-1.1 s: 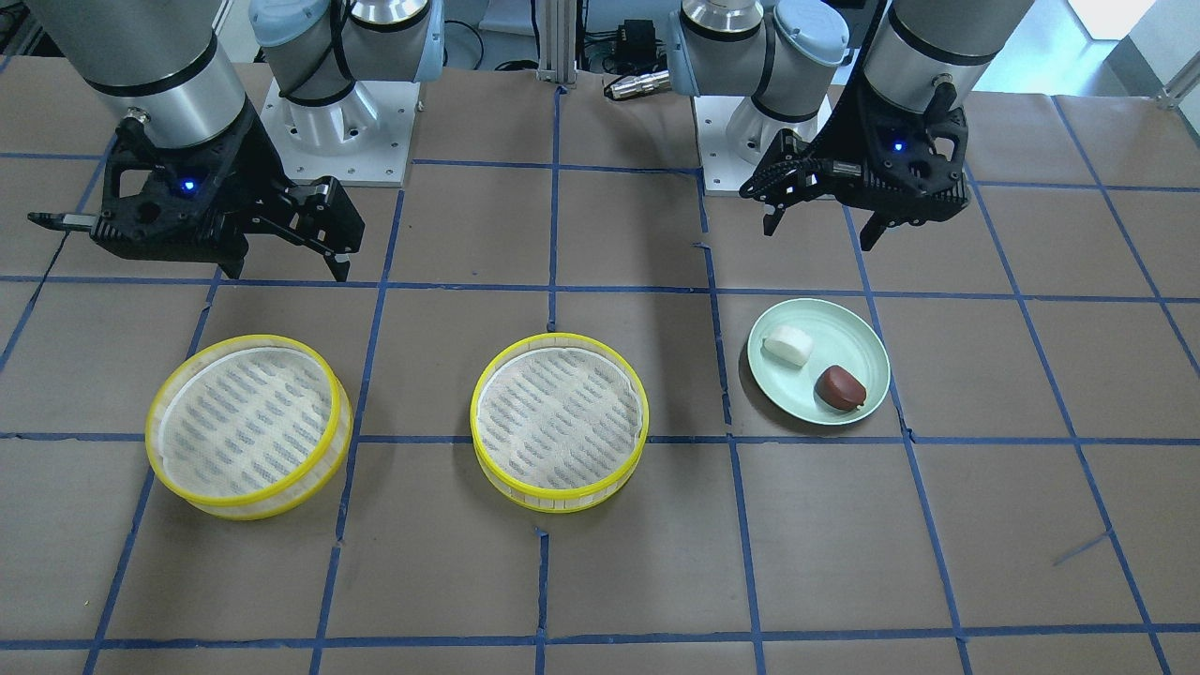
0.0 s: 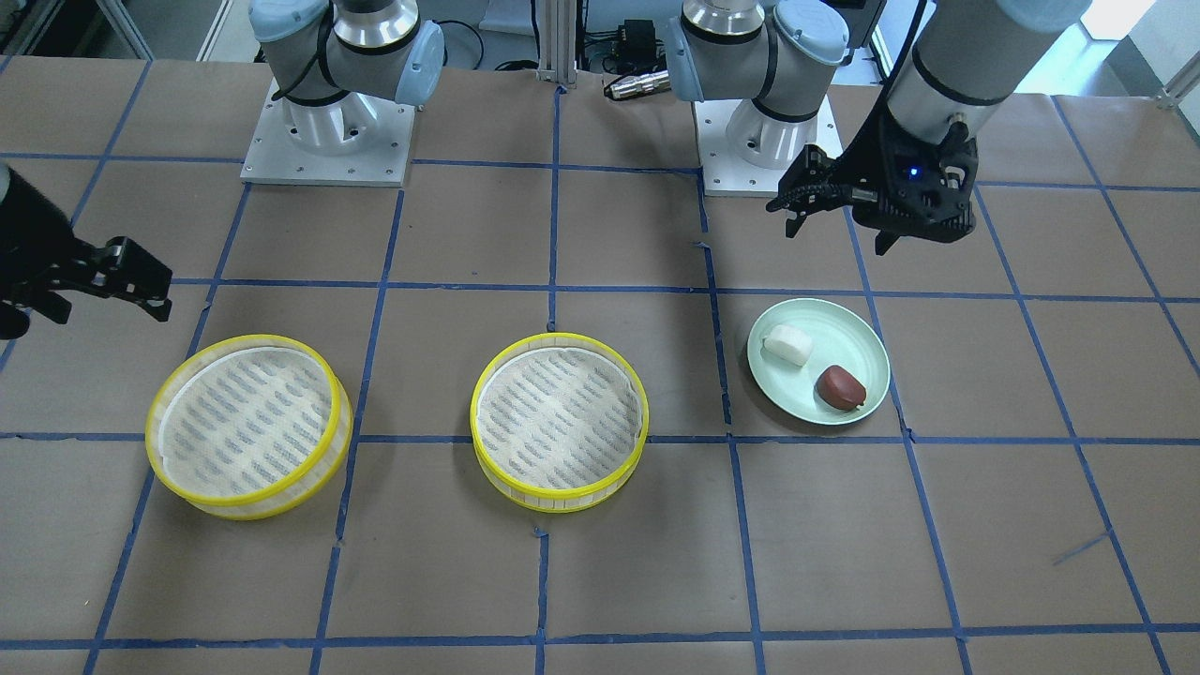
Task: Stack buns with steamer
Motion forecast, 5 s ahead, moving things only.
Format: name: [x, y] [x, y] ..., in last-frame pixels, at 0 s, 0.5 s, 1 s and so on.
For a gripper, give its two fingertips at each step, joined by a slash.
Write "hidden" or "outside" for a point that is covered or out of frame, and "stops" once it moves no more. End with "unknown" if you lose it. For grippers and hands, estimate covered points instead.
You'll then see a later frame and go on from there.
yellow steamer basket: [249, 426] [249, 426] [249, 426] [243, 423] [231, 419] [183, 374] [189, 326] [314, 342] [495, 394] [525, 396] [550, 397]
white bun: [789, 345] [789, 345] hidden hidden hidden [621, 358] [577, 426] hidden hidden hidden hidden
robot's left gripper: [871, 245]/[788, 229] [839, 318]/[772, 306] [824, 353]/[765, 343] [813, 347]/[772, 341] [794, 357]/[789, 357] [667, 346]/[662, 346] [591, 360]/[554, 361] [730, 386]/[659, 382] [875, 369]/[813, 357] [867, 373]/[814, 365] [840, 386]/[821, 383]
robot's right gripper: [172, 314]/[80, 316] [146, 395]/[70, 401] [182, 412]/[118, 417] [169, 416]/[145, 417] [155, 417]/[149, 417] [91, 376]/[84, 377] [64, 302]/[56, 302] [208, 339]/[200, 339] [394, 382]/[387, 383] [465, 387]/[459, 387] [471, 394]/[465, 394]

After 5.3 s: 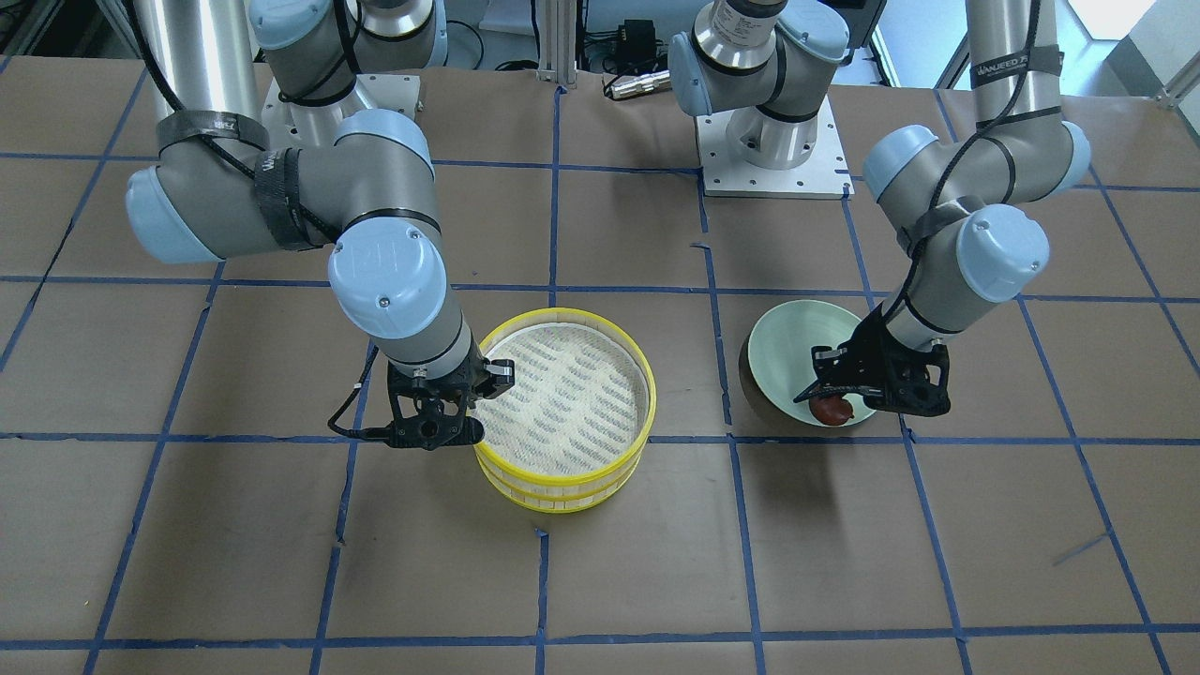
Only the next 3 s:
brown bun: [832, 403] [744, 396] [655, 388] [598, 388] [570, 395] stops
robot's left gripper: [829, 394]/[823, 393] [751, 395]/[744, 394] [655, 385]/[649, 385] [602, 366]/[578, 366] [653, 375]/[588, 368] [836, 310]/[757, 300] [912, 227]/[829, 225]
robot's right gripper: [473, 397]/[466, 398] [474, 397]/[466, 398] [456, 369]/[390, 370] [328, 287]/[239, 275] [315, 241]/[225, 227] [330, 228]/[240, 215] [334, 246]/[242, 235]

